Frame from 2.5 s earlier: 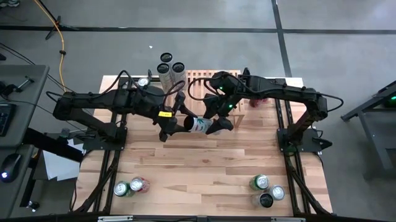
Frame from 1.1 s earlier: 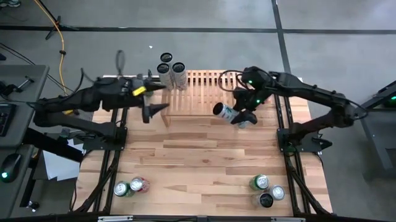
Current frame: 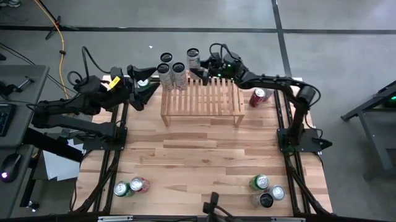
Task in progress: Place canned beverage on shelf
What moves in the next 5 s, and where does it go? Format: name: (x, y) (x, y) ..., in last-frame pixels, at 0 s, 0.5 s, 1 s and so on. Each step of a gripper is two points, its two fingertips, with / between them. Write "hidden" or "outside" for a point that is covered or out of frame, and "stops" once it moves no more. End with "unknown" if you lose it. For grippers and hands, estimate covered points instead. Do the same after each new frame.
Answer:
robot's right gripper: (191, 69)/(194, 63) (187, 68)/(190, 62) (187, 67)/(191, 61) (187, 70)/(191, 64) (187, 70)/(191, 64) (188, 71)/(192, 65) (187, 73)/(192, 67) (192, 75)/(197, 67) (205, 73)/(210, 65) (203, 76)/(207, 66) (202, 66)/(202, 65)

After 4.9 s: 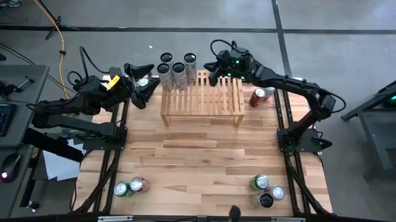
robot's right gripper: (204, 66)/(205, 65) (200, 67)/(200, 67) (198, 66)/(198, 66) (195, 67)/(195, 67) (194, 64)/(194, 64) (196, 71)/(196, 71) (195, 71)/(195, 71) (193, 74)/(193, 74) (192, 73)/(192, 73) (192, 74)/(192, 74) (212, 70)/(212, 70)

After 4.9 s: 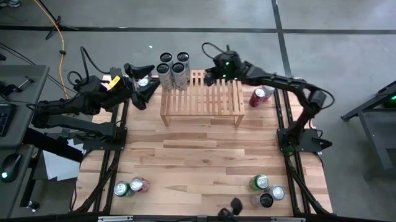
pink soda can: (140, 185) (140, 185) (140, 185) (140, 185) (140, 185) (140, 185) (140, 185) (140, 185) hidden hidden (144, 178)
robot's left gripper: (155, 67)/(160, 81) (157, 70)/(162, 85) (154, 71)/(158, 88) (155, 74)/(159, 91) (155, 77)/(156, 93) (155, 83)/(156, 97) (159, 140)/(157, 148) (135, 169)/(137, 186) (136, 176)/(137, 194) (138, 177)/(141, 194) (141, 172)/(142, 185)
robot's right gripper: (206, 70)/(206, 70) (232, 76)/(232, 76) (235, 90)/(235, 90) (227, 92)/(227, 92) (227, 91)/(227, 91) (227, 89)/(227, 89) (227, 86)/(227, 86) (227, 87)/(227, 87) (224, 93)/(224, 93) stops

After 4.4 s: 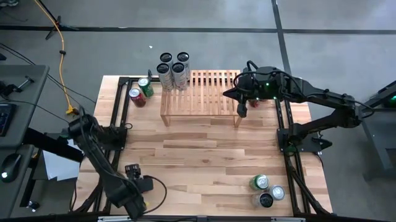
pink soda can: hidden (144, 178) (157, 152) (183, 111) (191, 115) (200, 121) (205, 124) (205, 121) (206, 121) (208, 123) (207, 119)
robot's left gripper: (138, 177)/(140, 194) (140, 176)/(142, 190) (153, 141)/(152, 155) (179, 103)/(175, 116) (189, 107)/(183, 119) (201, 110)/(194, 122) (205, 113)/(197, 124) (204, 109)/(197, 121) (204, 109)/(197, 121) (206, 111)/(199, 122) (208, 105)/(200, 116)
robot's right gripper: (223, 94)/(223, 94) (223, 94)/(223, 94) (218, 91)/(219, 89) (207, 115)/(202, 109) (206, 100)/(203, 95) (205, 113)/(201, 109) (210, 126)/(204, 121) (206, 124)/(201, 118) (206, 123)/(201, 117) (211, 127)/(203, 122) (210, 127)/(205, 123)

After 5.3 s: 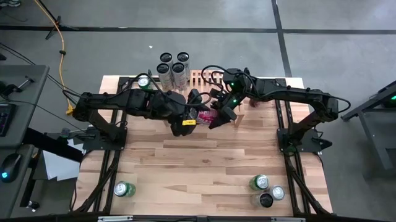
pink soda can: (206, 117) (209, 122) (209, 116) (208, 111) (206, 105) (199, 98) (192, 93) (191, 94) (192, 90) (192, 92) (191, 93)
robot's left gripper: (208, 109)/(201, 120) (208, 112)/(201, 124) (208, 106)/(200, 124) (183, 98)/(184, 118) (178, 92)/(183, 106) (181, 82)/(186, 98) (191, 85)/(193, 101) (191, 84)/(193, 97) (192, 86)/(194, 102) (195, 85)/(196, 101) (196, 86)/(197, 98)
robot's right gripper: (210, 128)/(205, 123) (210, 128)/(204, 124) (212, 129)/(206, 125) (217, 123)/(213, 118) (202, 107)/(202, 98) (191, 98)/(193, 88) (190, 102)/(191, 91) (190, 103)/(191, 92) (190, 98)/(190, 87) (189, 102)/(190, 90) (190, 104)/(189, 93)

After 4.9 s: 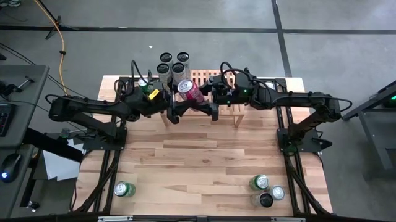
pink soda can: (191, 93) (188, 93) (193, 97) (199, 100) (201, 100) (201, 100) (207, 93) (198, 82) stops
robot's left gripper: (196, 86)/(197, 99) (190, 84)/(194, 95) (192, 92)/(198, 103) (201, 93)/(207, 104) (200, 91)/(206, 102) (200, 91)/(206, 103) (193, 91)/(201, 106) (156, 61)/(163, 75) stops
robot's right gripper: (189, 103)/(190, 92) (197, 104)/(198, 90) (198, 89)/(206, 82) (201, 91)/(211, 85) (196, 101)/(206, 95) (194, 99)/(203, 94) (201, 94)/(210, 89) (195, 78)/(204, 70) (192, 81)/(201, 74) (191, 80)/(200, 73) (188, 80)/(200, 70)

